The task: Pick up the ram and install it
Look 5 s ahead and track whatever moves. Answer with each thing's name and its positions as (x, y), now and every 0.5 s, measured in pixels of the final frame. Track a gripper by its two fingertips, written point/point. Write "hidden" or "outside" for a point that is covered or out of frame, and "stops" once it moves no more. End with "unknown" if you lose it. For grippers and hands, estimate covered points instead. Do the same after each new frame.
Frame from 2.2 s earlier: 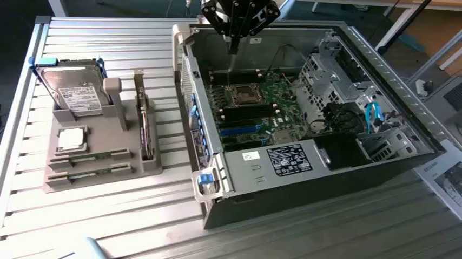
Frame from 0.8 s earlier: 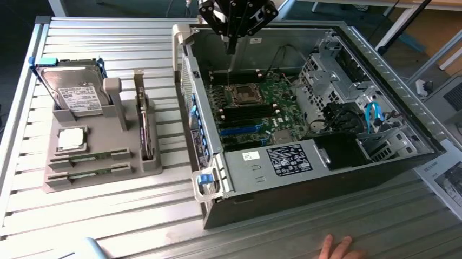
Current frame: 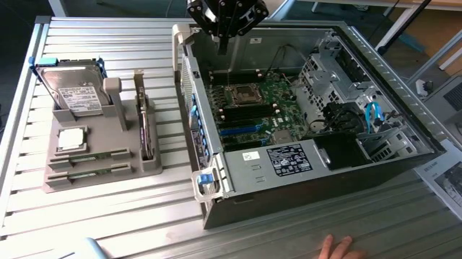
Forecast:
black robot gripper: (220, 55)/(224, 55) (214, 55)/(218, 55) (209, 55)/(213, 55) (203, 55)/(207, 55) (196, 55)/(201, 55) (190, 55)/(194, 55) (183, 55)/(187, 55) (175, 56)/(179, 56) (166, 56)/(171, 56) (157, 56)/(162, 56) (148, 57)/(152, 57)

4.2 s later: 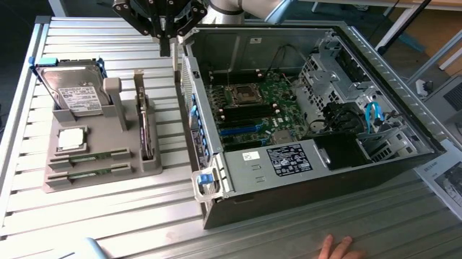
black robot gripper: (163, 56)/(167, 56) (154, 57)/(158, 57) (144, 57)/(149, 57) (134, 58)/(139, 58) (121, 58)/(127, 58) (108, 59)/(114, 59) (95, 59)/(101, 59) (88, 59)/(93, 59) (80, 59)/(86, 59) (72, 60)/(78, 60) (70, 61)/(76, 61)

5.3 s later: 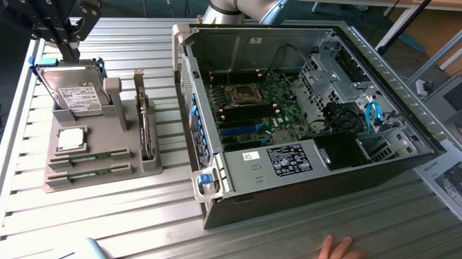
black robot gripper: (69, 63)/(74, 63) (65, 69)/(71, 69) (62, 74)/(68, 74) (60, 77)/(66, 77) (59, 78)/(66, 78) (59, 80)/(66, 80) (59, 83)/(66, 83) (59, 86)/(66, 86) stops

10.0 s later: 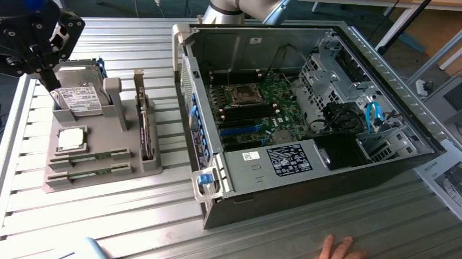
black robot gripper: (51, 91)/(58, 88) (50, 91)/(57, 88) (50, 91)/(56, 89) (49, 91)/(55, 89) (49, 92)/(55, 89) (47, 92)/(53, 89) (46, 93)/(51, 90) (44, 94)/(50, 90) (43, 94)/(48, 91) stops

